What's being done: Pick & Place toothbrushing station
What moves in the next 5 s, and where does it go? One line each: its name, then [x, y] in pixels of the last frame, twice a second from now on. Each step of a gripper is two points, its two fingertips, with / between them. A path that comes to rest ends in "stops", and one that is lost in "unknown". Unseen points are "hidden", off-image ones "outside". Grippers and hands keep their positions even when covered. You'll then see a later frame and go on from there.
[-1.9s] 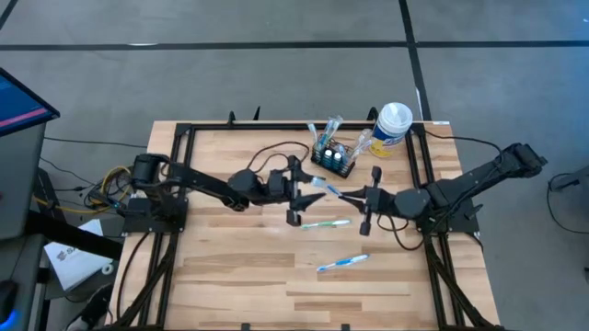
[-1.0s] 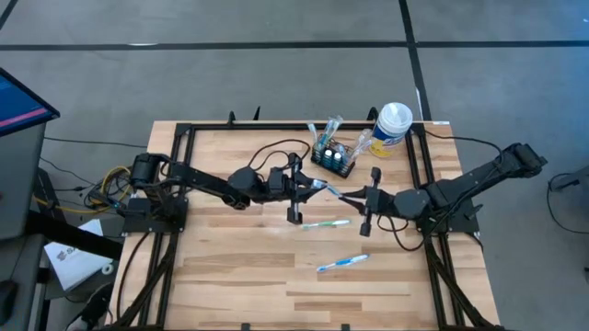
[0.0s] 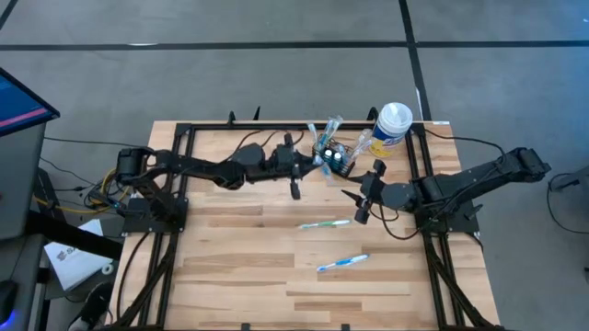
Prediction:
light blue toothbrush: [325, 169] [317, 151] [314, 140] [315, 137] [318, 139] [320, 141] [324, 146] [320, 147] stops
robot's left gripper: [324, 163]/[324, 163] [315, 139]/[315, 139] [310, 129]/[310, 129] [313, 127]/[314, 128] [320, 130]/[320, 130] [321, 136]/[321, 136] [324, 138]/[325, 140] [321, 140]/[324, 145] [316, 135]/[320, 142] [319, 156]/[322, 164] [313, 190]/[315, 198]
robot's right gripper: [342, 190]/[346, 179] [343, 187]/[347, 178] [343, 180]/[348, 170] [343, 175]/[348, 166] [343, 175]/[348, 166] [342, 175]/[347, 165] [343, 175]/[348, 165] [343, 176]/[348, 166] [343, 177]/[349, 167] stops

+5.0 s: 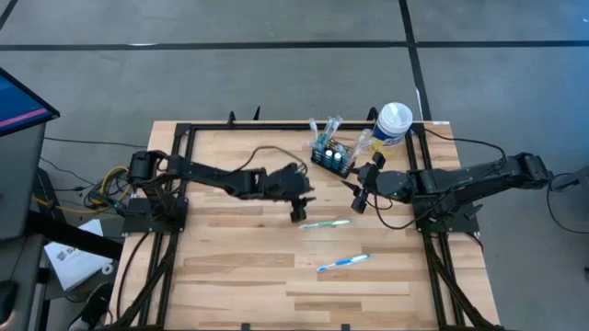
green and white toothbrush: [326, 223] [326, 223] [326, 223] [326, 223] [324, 222] [316, 211] [303, 208] [301, 208] [301, 209] [304, 211] [306, 211]
robot's left gripper: [314, 187]/[316, 195] [305, 217]/[306, 225] [298, 221]/[299, 231] [298, 222]/[300, 233] [298, 229]/[298, 229] [297, 224]/[297, 224] [299, 221]/[299, 221] [299, 218]/[299, 218] [300, 215]/[300, 215] [304, 213]/[304, 213] [305, 213]/[305, 213]
robot's right gripper: [342, 181]/[347, 171] [342, 180]/[346, 171] [342, 180]/[346, 171] [342, 180]/[346, 171] [342, 180]/[346, 171] [338, 191]/[341, 182] [320, 209]/[320, 198] [308, 213]/[307, 202] [306, 219]/[305, 208] [303, 220]/[302, 209] [302, 215]/[302, 212]

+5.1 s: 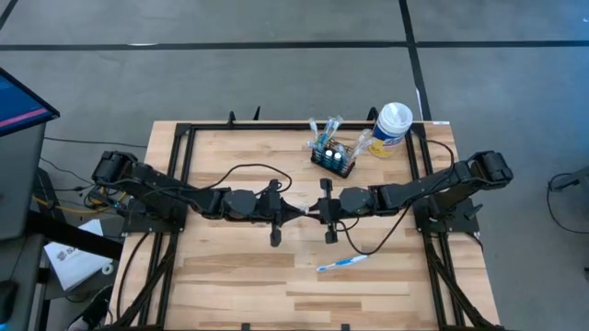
green and white toothbrush: [306, 211] [306, 211] [308, 201] [322, 180] [335, 169] [349, 157] [351, 153] [350, 152] [350, 152] [348, 152] [344, 152]
robot's left gripper: [305, 213]/[305, 213] [305, 210]/[305, 212] [300, 200]/[301, 207] stops
robot's right gripper: [302, 214]/[301, 213] [302, 212]/[302, 212] [306, 202]/[306, 202] [320, 181]/[320, 181] [337, 167]/[337, 167] [348, 154]/[348, 154] [351, 147]/[351, 147] [350, 144]/[350, 144] [351, 148]/[351, 148] [349, 150]/[349, 150] [343, 153]/[343, 153]

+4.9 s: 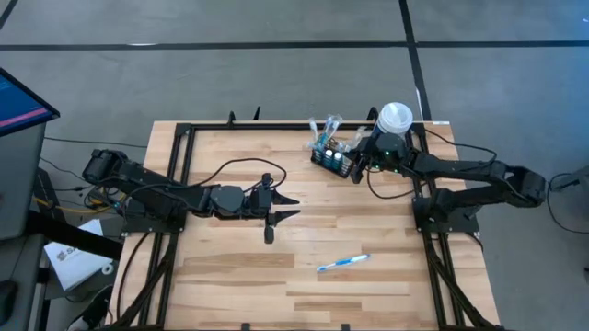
blue and white toothbrush: [343, 262] [343, 262] [343, 262] [343, 262] [343, 262] [343, 262] [343, 262] [343, 262] [343, 260] [342, 255] [338, 242]
robot's right gripper: [343, 152]/[343, 152] [343, 154]/[344, 152] [341, 156]/[345, 149] [342, 153]/[347, 145] [347, 157]/[351, 149] [344, 192]/[345, 183] [353, 241]/[351, 234] [360, 263]/[359, 256] [359, 262]/[358, 255] [358, 257]/[358, 256] [354, 247]/[354, 247]

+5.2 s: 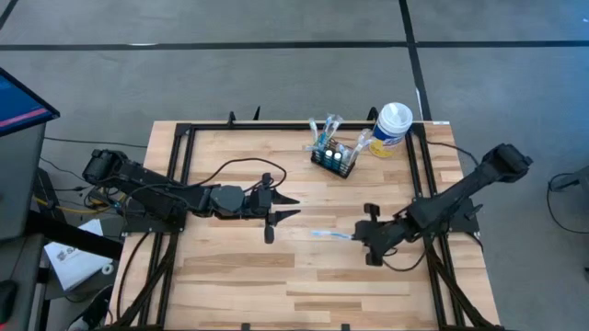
blue and white toothbrush: [335, 234] [330, 216] [325, 207] [322, 204] [319, 203] [317, 203] [315, 200] [315, 197] [316, 213] [315, 231] [313, 245]
robot's left gripper: [300, 202]/[301, 210] [300, 202]/[301, 210] [302, 200]/[303, 207] [315, 195]/[315, 203] [315, 194]/[315, 207] [314, 191]/[314, 205] [315, 198]/[315, 198] [315, 196]/[315, 196] [315, 193]/[315, 193] [315, 191]/[315, 191] [312, 216]/[312, 217]
robot's right gripper: [353, 239]/[353, 239] [349, 217]/[349, 217] [341, 209]/[341, 208] [338, 207]/[338, 207] [337, 205]/[337, 205] [327, 205]/[327, 205] [325, 206]/[325, 206] [323, 206]/[323, 206] [324, 207]/[324, 204] [328, 211]/[328, 207] [338, 217]/[338, 210]

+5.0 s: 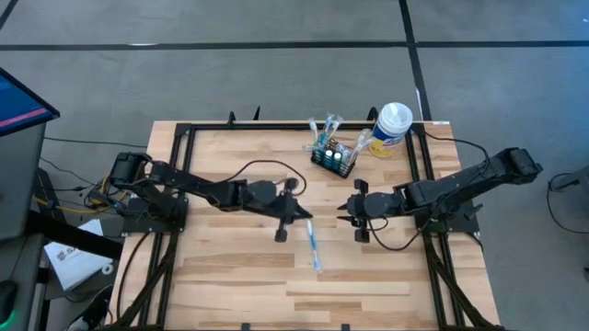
blue and white toothbrush: [313, 245] [313, 245] [313, 245] [313, 245] [312, 243] [313, 241] [317, 231] [324, 209] [332, 180] [334, 157] [333, 132]
robot's left gripper: [312, 216]/[312, 217] [316, 252]/[316, 252] [316, 254]/[316, 255] [317, 251]/[313, 255] [318, 251]/[311, 257] [316, 249]/[316, 250] [319, 246]/[319, 246] [335, 218]/[335, 218] [344, 186]/[344, 186] [345, 160]/[345, 160] [345, 131]/[345, 131]

